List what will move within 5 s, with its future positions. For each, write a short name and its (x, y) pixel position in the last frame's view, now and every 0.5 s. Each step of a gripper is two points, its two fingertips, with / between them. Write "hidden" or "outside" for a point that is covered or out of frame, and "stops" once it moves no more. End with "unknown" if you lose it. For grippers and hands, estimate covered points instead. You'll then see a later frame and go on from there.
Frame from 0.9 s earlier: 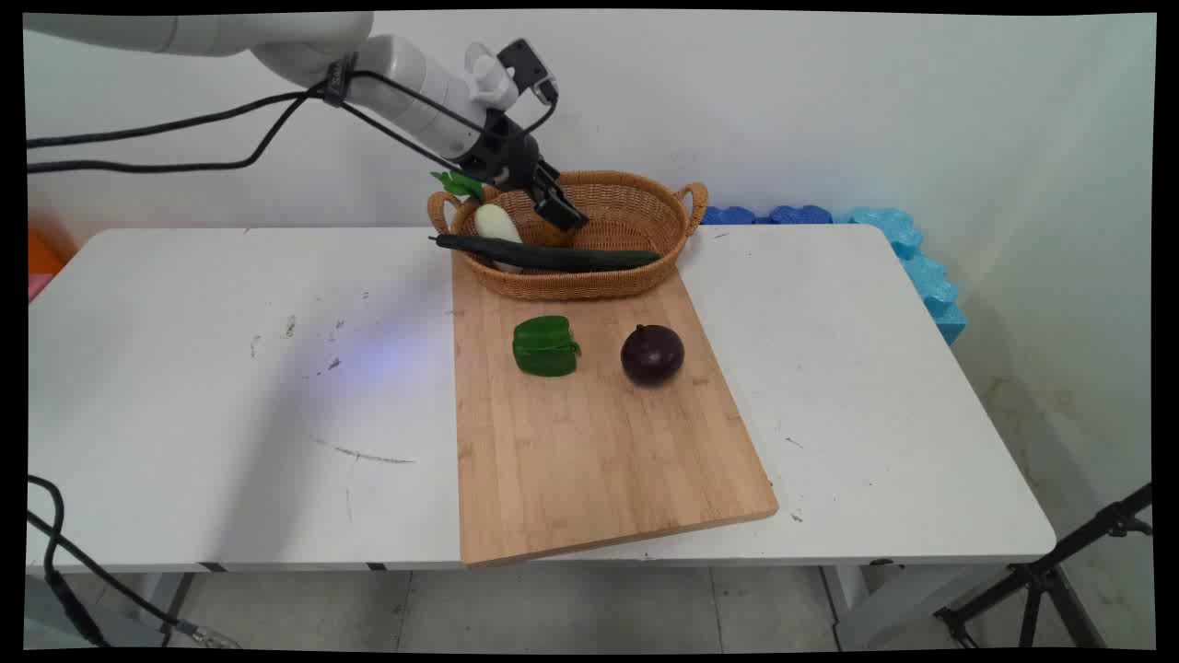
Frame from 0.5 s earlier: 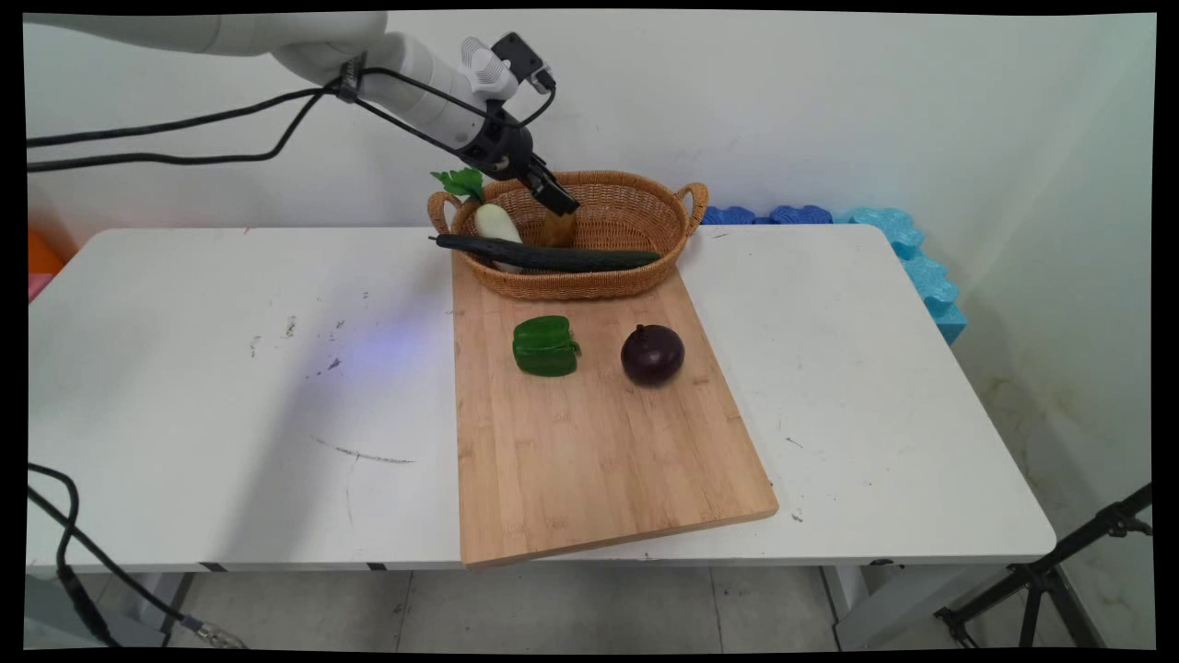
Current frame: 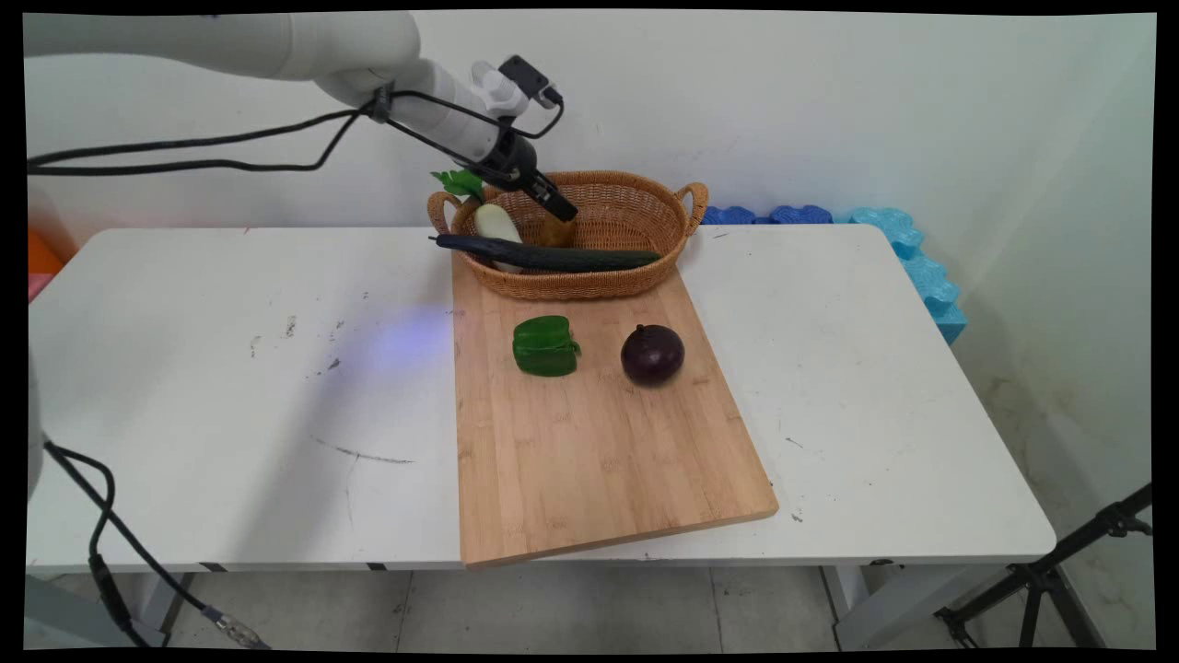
yellow-brown potato: (556, 230) (556, 230) (564, 228) (572, 225) (578, 197) (578, 185) (567, 192) (529, 247) (507, 309) (518, 339) (529, 369)
black robot gripper: (566, 221)/(577, 210) (569, 235)/(578, 224) (572, 239)/(576, 222) (575, 240)/(573, 218) (577, 213)/(579, 193) (571, 204)/(575, 182) (554, 214)/(560, 184) (513, 269)/(518, 234) (492, 331)/(494, 293) (508, 364)/(509, 323) (524, 396)/(524, 354)

